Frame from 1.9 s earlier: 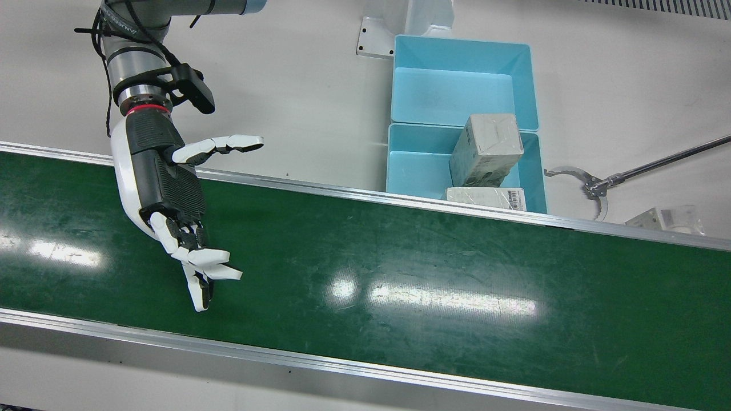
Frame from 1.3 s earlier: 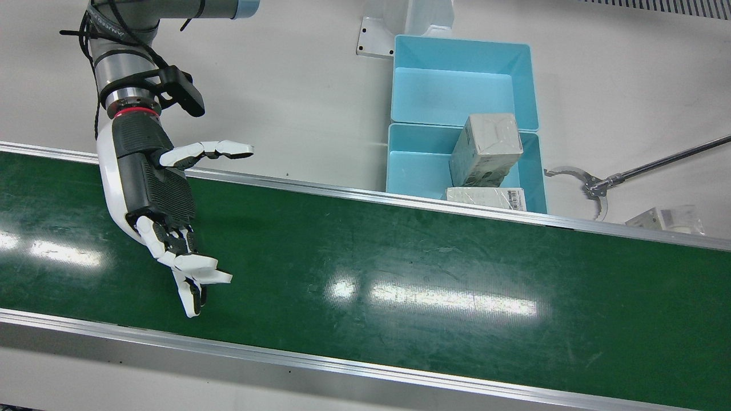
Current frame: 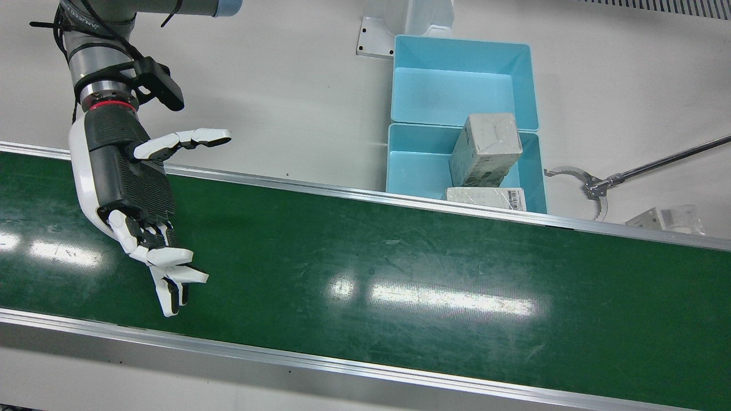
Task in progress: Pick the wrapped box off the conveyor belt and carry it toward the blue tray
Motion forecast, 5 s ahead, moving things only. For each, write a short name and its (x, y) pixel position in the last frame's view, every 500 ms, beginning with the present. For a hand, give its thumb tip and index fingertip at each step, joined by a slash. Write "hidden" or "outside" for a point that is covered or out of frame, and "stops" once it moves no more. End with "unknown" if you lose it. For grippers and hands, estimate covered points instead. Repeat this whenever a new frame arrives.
large white plastic-wrapped box: hidden hidden hidden hidden hidden (729, 295) (726, 292) (720, 287) (714, 281) (702, 277) (689, 272)
white and black five-fingered robot hand: (230, 135)/(192, 255) (229, 137)/(191, 254) (229, 139)/(190, 254) (236, 134)/(201, 253) (240, 131)/(208, 251) (241, 131)/(209, 248) (242, 130)/(210, 243) (243, 127)/(212, 237) (244, 124)/(215, 231) stops

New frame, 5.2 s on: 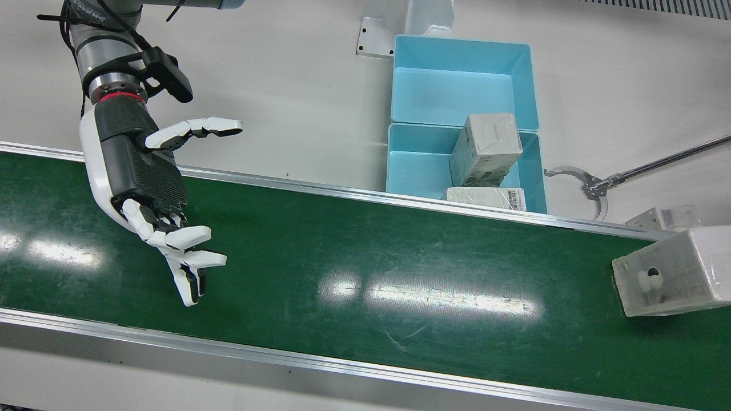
large white plastic-wrapped box: (685, 271) (668, 267) (650, 264) (628, 261) (605, 257) (582, 254) (558, 251) (535, 247) (511, 244) (487, 240) (464, 237)
white and black five-fingered robot hand: (241, 126)/(210, 232) (252, 139)/(223, 231) (264, 152)/(236, 230) (259, 137)/(239, 241) (254, 125)/(238, 252) (254, 138)/(233, 254) (254, 151)/(228, 256) (254, 152)/(227, 257) (254, 150)/(229, 258) (255, 149)/(231, 258) (259, 152)/(235, 258)

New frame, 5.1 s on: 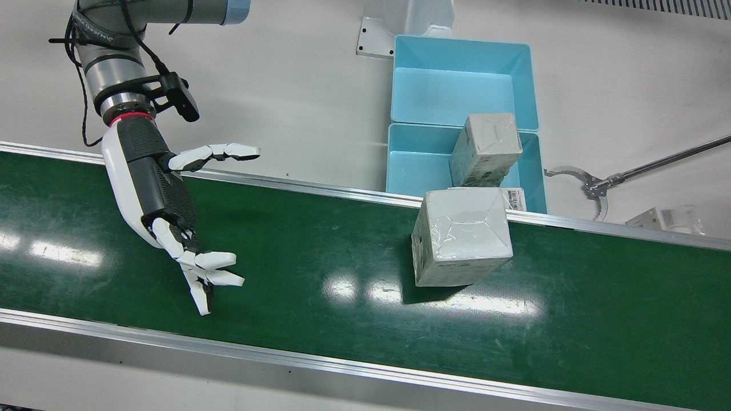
large white plastic-wrapped box: (461, 236) (438, 233) (413, 230) (389, 227) (364, 225) (339, 222) (315, 219) (298, 204) (288, 176) (336, 135) (389, 108)
white and black five-fingered robot hand: (259, 152)/(235, 258) (268, 153)/(249, 254) (274, 155)/(255, 253) (279, 157)/(260, 252) (286, 160)/(272, 253) (294, 164)/(289, 256) (302, 168)/(305, 260) (294, 155)/(298, 242) (272, 126)/(269, 206) (322, 88)/(313, 167) (379, 62)/(372, 142)

